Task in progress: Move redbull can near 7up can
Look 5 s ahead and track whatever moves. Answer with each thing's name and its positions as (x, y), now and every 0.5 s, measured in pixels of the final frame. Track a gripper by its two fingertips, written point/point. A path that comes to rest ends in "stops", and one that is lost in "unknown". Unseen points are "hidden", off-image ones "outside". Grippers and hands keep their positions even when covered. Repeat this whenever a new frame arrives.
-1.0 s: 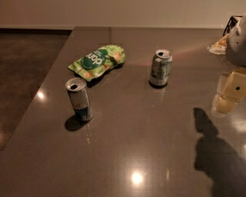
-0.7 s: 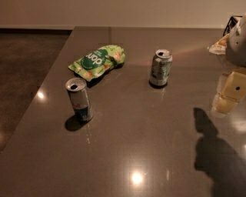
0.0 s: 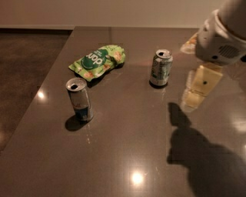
Red Bull can: (80, 100) (80, 100) (80, 100) (80, 100) (80, 100) (80, 100) (87, 94) (104, 85) (133, 75) (149, 74) (155, 75)
robot gripper: (187, 109)/(183, 49) (146, 113)/(145, 53) (108, 117)/(113, 57) (85, 121)/(93, 62) (71, 125)/(81, 68) (70, 113)/(77, 79) (79, 99)/(83, 79) (97, 85)/(100, 72) (127, 73)/(130, 62) (145, 72)/(146, 62) (151, 72)/(153, 62)

